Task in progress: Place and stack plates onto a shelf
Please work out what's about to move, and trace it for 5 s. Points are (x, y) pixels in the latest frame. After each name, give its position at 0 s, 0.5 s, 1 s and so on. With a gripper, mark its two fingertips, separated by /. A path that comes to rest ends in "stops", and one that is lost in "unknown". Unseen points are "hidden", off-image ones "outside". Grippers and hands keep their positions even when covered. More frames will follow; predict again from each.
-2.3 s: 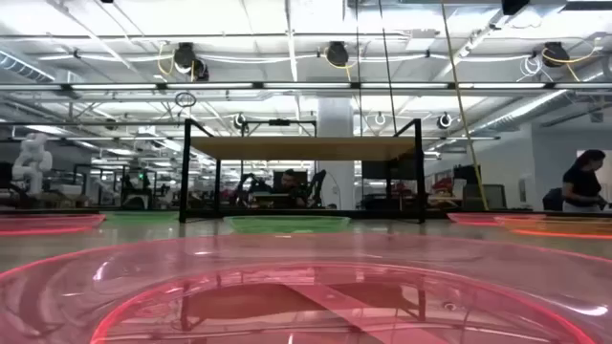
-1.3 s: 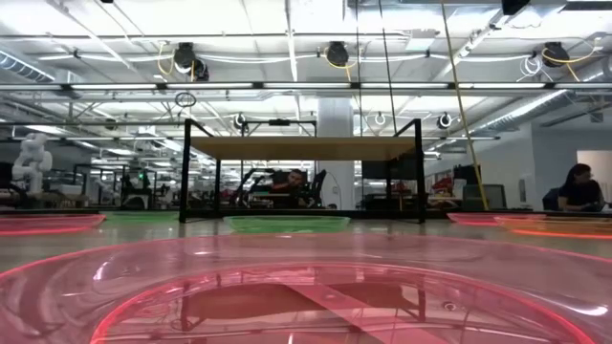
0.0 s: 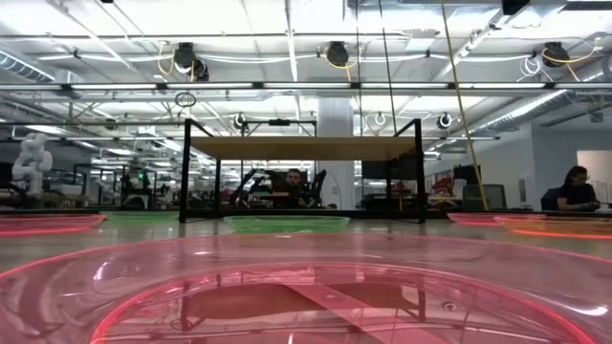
robot's right gripper: outside outside outside outside outside outside outside outside outside (419, 5)/(419, 5) (388, 81)/(385, 82)

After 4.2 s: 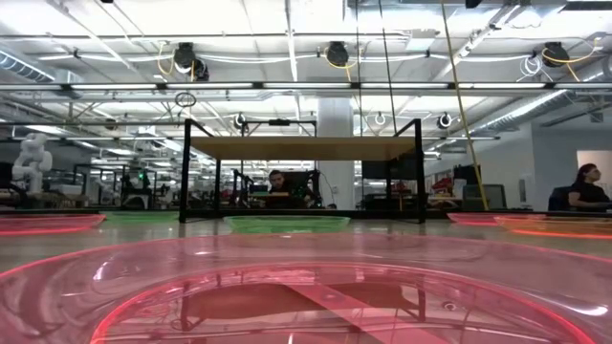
green translucent plate: (287, 224) (287, 224) (287, 224) (287, 224) (287, 224) (287, 224) (287, 224) (287, 224) (314, 223) stops
robot's right gripper: outside (406, 43)/(405, 44) (379, 94)/(375, 94) (376, 139)/(369, 132) (355, 168)/(345, 153) (346, 217)/(332, 197) (344, 230)/(332, 212) (344, 229)/(337, 219) (339, 223)/(339, 223) (320, 167)/(320, 166) (351, 197)/(345, 188)

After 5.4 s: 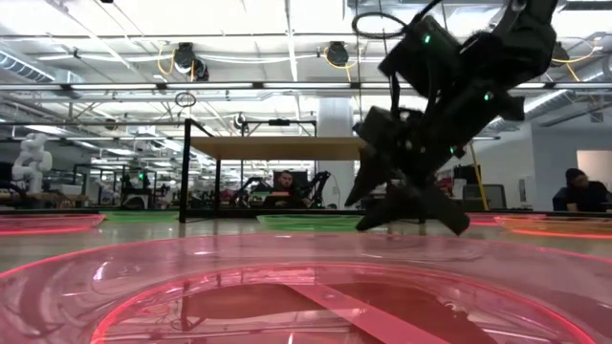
green translucent plate: (312, 223) (311, 223) (312, 212) (316, 178) (320, 84) (348, 58) (352, 79) (350, 113) (348, 131) (345, 134) (344, 135)
robot's right gripper: (359, 229)/(347, 210) (353, 236)/(345, 221) (351, 233)/(351, 232) (334, 172)/(334, 172) (342, 62)/(342, 62) (357, 54)/(357, 54) (353, 70)/(353, 70) (348, 122)/(348, 122) (349, 126)/(349, 126) (350, 128)/(349, 126) (352, 111)/(351, 109)

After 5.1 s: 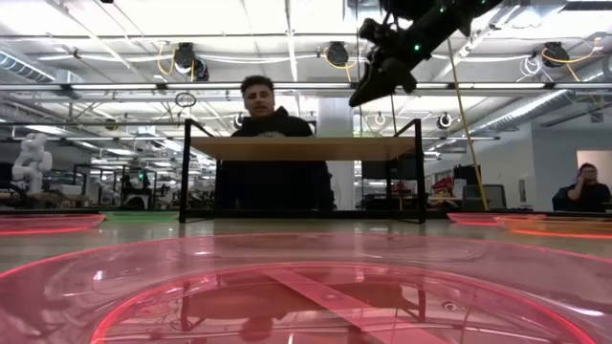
robot's left gripper: outside outside outside outside outside outside outside outside (173, 76)/(172, 76) (124, 126)/(120, 133) (67, 177)/(60, 192)
robot's right gripper: (352, 102)/(351, 100) (351, 83)/(350, 82) (350, 79)/(350, 78) (354, 61)/(353, 61) (354, 51)/(353, 51) (387, 26)/(385, 29) (414, 3)/(412, 7) (414, 3)/(412, 7) (414, 3)/(412, 7) (414, 2)/(412, 6) outside/(411, 0)

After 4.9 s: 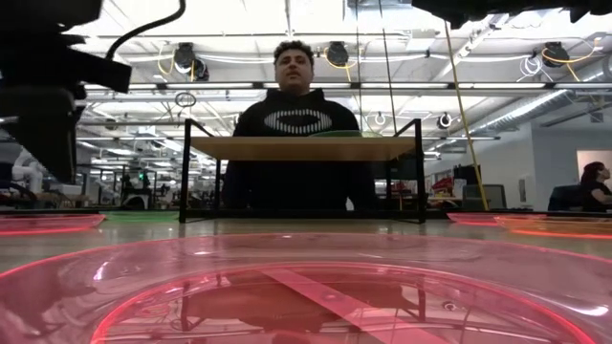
pink translucent plate: (34, 224) (34, 224) (34, 224) (38, 217) (43, 201) (57, 158) (99, 91) (153, 61) (180, 67) (217, 71) (247, 71)
robot's left gripper: (71, 168)/(64, 183) (35, 210)/(31, 230) (27, 227)/(27, 238) (26, 233)/(26, 233) (48, 190)/(48, 190) (54, 148)/(54, 148) (104, 47)/(104, 47) (157, 35)/(157, 35) (180, 51)/(180, 51) (217, 60)/(217, 60) (244, 63)/(244, 63)
robot's right gripper: outside/(412, 1) outside outside outside (403, 6)/(402, 9) (403, 1)/(402, 4) (403, 0)/(402, 3) outside/(402, 3) outside outside outside

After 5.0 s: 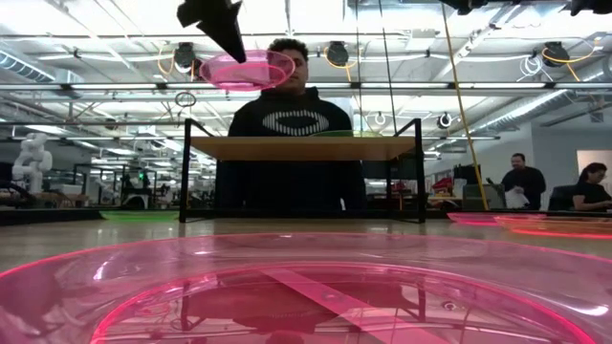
pink translucent plate: (247, 71) (275, 62) (251, 88) (258, 91) (270, 88) (260, 117) (259, 130) (260, 132) stops
robot's left gripper: (244, 63)/(244, 63) (270, 57)/(270, 57) (252, 81)/(252, 81) (260, 80)/(260, 80) (274, 74)/(274, 74) (255, 110)/(255, 110) (250, 131)/(250, 131) (257, 128)/(257, 129) (255, 128)/(253, 132) (261, 88)/(259, 92) outside
robot's right gripper: outside outside outside outside outside outside outside outside outside outside (419, 45)/(417, 47)

